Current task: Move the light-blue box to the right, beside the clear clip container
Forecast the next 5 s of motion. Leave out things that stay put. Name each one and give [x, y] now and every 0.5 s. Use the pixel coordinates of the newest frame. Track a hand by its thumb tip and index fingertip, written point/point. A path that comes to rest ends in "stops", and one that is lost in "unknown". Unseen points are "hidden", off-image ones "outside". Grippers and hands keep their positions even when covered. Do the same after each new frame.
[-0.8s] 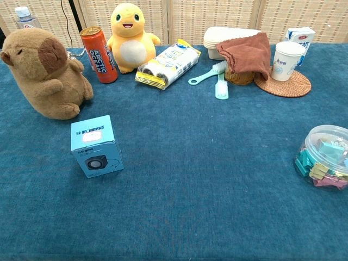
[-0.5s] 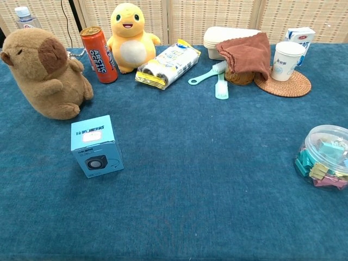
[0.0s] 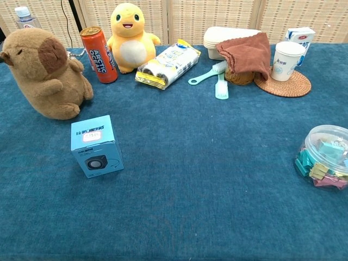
light-blue speaker box: [97, 146] [97, 146] [98, 146] [144, 110] [196, 114] [205, 123] [204, 127] [204, 127] [204, 127] [204, 127] [201, 122]
left robot hand: outside [58, 162]/[98, 89] [96, 166]/[116, 130] [144, 134]/[163, 91] [194, 135]/[213, 96] [183, 116]/[212, 52] outside outside outside outside outside
right robot hand: outside outside outside outside outside outside outside [331, 135]/[262, 54] [273, 138]/[212, 72] [221, 140]/[171, 91] [210, 130]/[176, 98]

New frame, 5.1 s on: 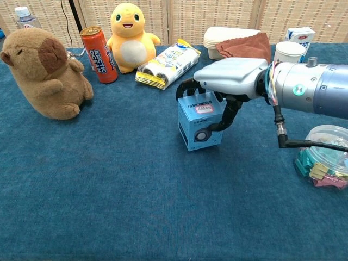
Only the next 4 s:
light-blue speaker box: [201, 121] [254, 52] [277, 76] [294, 97] [300, 110] [304, 114] stops
right robot hand: [209, 128]/[178, 99] [262, 58]/[231, 27] [284, 81]/[255, 54] [301, 101]/[272, 77] [309, 115]/[277, 91] [318, 123]/[277, 94] [324, 126]/[271, 78] outside outside

